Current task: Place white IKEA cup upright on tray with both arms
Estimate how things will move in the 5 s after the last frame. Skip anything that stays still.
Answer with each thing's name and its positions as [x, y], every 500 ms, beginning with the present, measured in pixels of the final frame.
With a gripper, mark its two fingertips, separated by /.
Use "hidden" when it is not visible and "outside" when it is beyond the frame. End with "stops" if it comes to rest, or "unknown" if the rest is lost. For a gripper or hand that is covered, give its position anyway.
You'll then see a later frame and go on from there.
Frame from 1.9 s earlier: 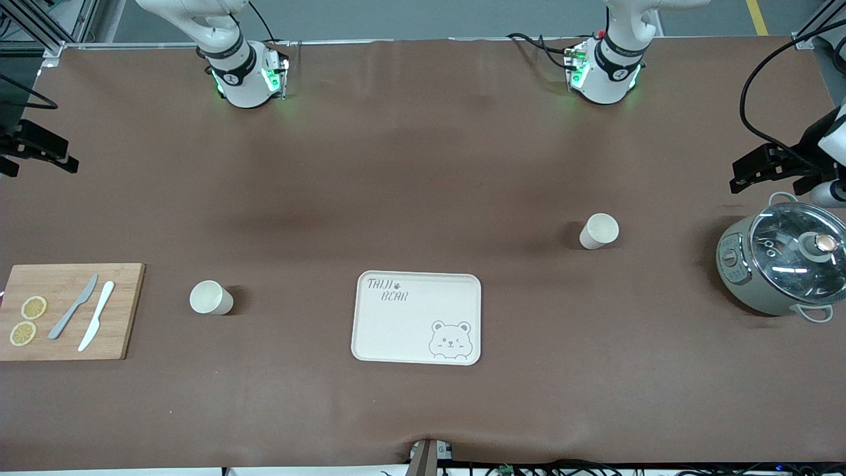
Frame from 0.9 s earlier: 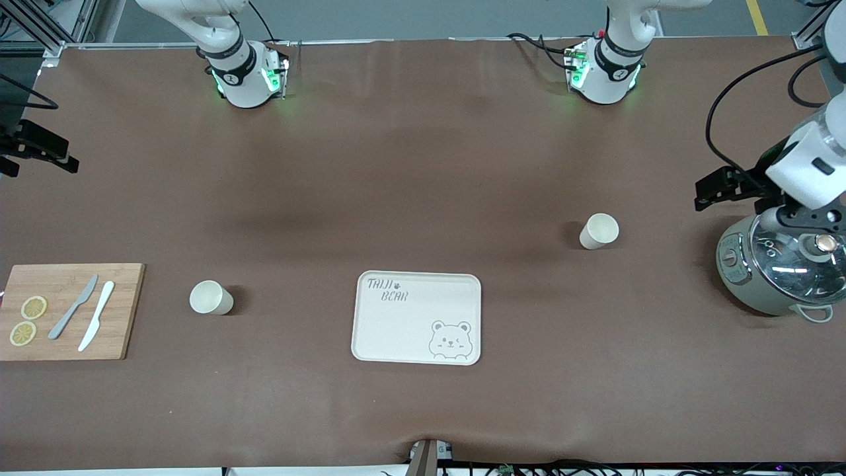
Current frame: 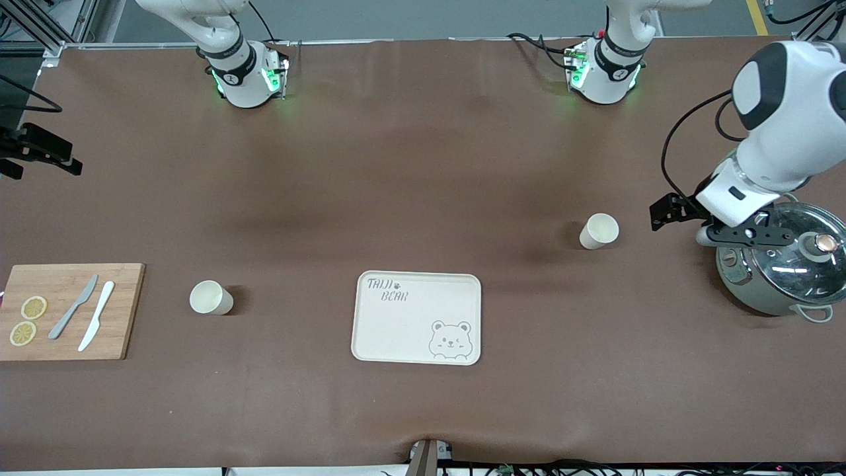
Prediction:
robot's left gripper: [655, 227]/[701, 230] [634, 223]/[675, 226] [618, 218]/[656, 221] [610, 225]/[646, 228] [605, 232]/[640, 235] [602, 235]/[637, 237] [601, 233]/[630, 236] [611, 233]/[614, 233] [611, 233]/[612, 233] [613, 243]/[615, 243] [603, 251]/[604, 251]
robot's right gripper: [25, 174]/[80, 170] [41, 194]/[93, 190] [64, 218]/[113, 215] [92, 251]/[136, 248] [124, 278]/[164, 276] [141, 290]/[180, 289] [152, 300]/[189, 299] [164, 304]/[201, 303] [170, 306]/[206, 305] [175, 307]/[204, 306] [187, 308]/[198, 308]

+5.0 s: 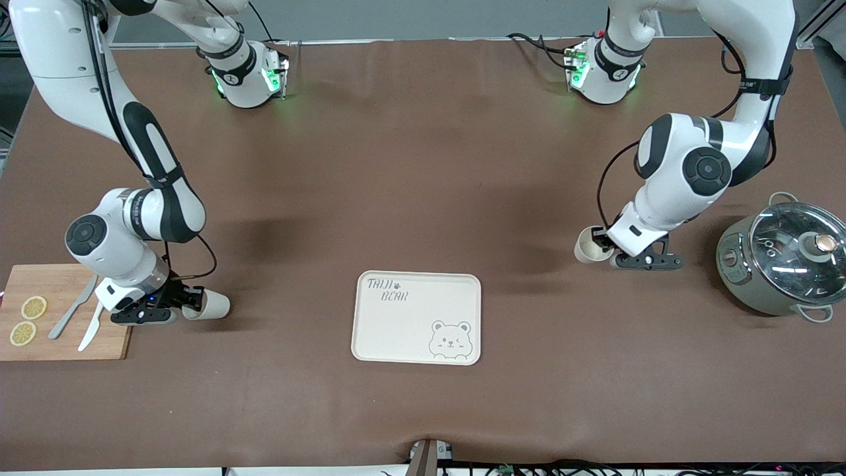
white cup: [208, 304] [212, 304] [212, 303] [212, 304] [205, 305] [211, 302] [262, 292] [319, 284] [354, 284] [377, 289] [386, 299]
white cup: [594, 245] [581, 257] [547, 263] [513, 271] [483, 280] [463, 289] [453, 294] [452, 298] stops
robot's left gripper: [604, 250]/[606, 250] [593, 260]/[595, 260] [564, 267]/[566, 267] [520, 271]/[522, 271] [495, 278]/[497, 278] [474, 287]/[475, 287] [464, 294]/[465, 293] [461, 296]/[463, 296] [464, 301]/[466, 300] stops
robot's right gripper: [186, 308]/[198, 308] [194, 308]/[203, 308] [201, 308]/[207, 308] [203, 308]/[204, 308] [197, 309]/[198, 309] [188, 308]/[189, 308] [257, 292]/[259, 292] [314, 276]/[316, 277] [347, 278]/[348, 279] [372, 288]/[373, 288] [378, 300]/[379, 301]

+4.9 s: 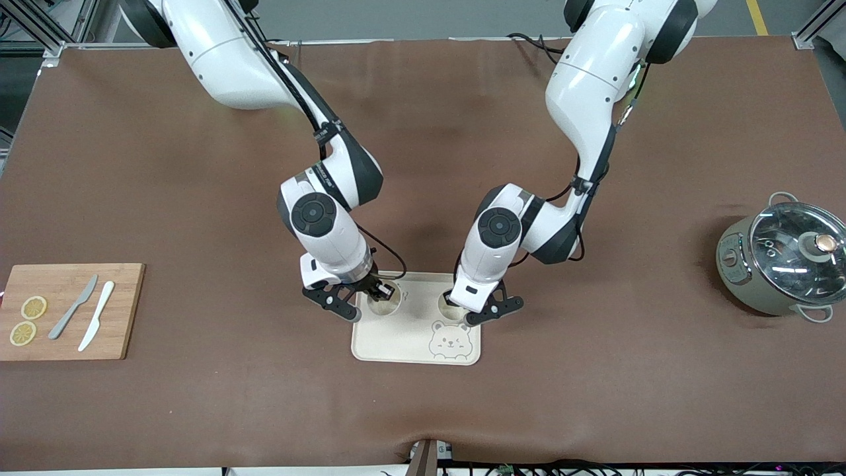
white cup: [385, 297] [390, 305] [392, 308] stops
robot's left gripper: [464, 305]/[466, 304] [464, 306]/[465, 305] [459, 308]/[469, 304] [450, 309]/[475, 300] [448, 310]/[473, 302] [449, 304]/[475, 295] [457, 295]/[484, 286] [497, 282]/[526, 274] [568, 288]/[599, 283] [633, 291]/[665, 289] [676, 273]/[711, 272]
robot's right gripper: [376, 297]/[377, 297] [383, 305]/[384, 305] [385, 307]/[386, 308] [385, 308]/[386, 309] [379, 307]/[390, 312] [368, 300]/[398, 315] [369, 303]/[399, 317] [364, 294]/[396, 309] [347, 272]/[383, 288] [286, 242]/[328, 257] [205, 228]/[253, 236]

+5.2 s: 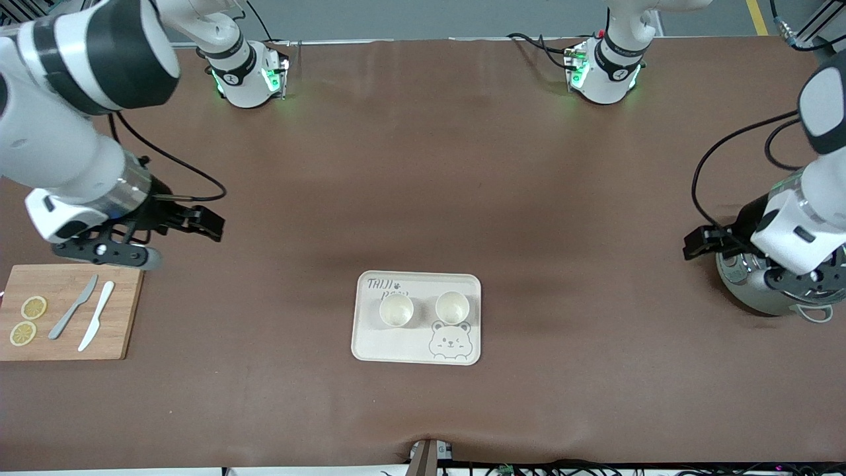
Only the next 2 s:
robot's left gripper: [687, 256]/[722, 254] [726, 212]/[764, 210] [759, 190]/[799, 190] [767, 193]/[816, 193] [764, 191]/[826, 195]
robot's right gripper: [169, 230]/[219, 236] [106, 229]/[157, 231] [42, 223]/[96, 223] [27, 222]/[82, 223] [28, 222]/[83, 223]

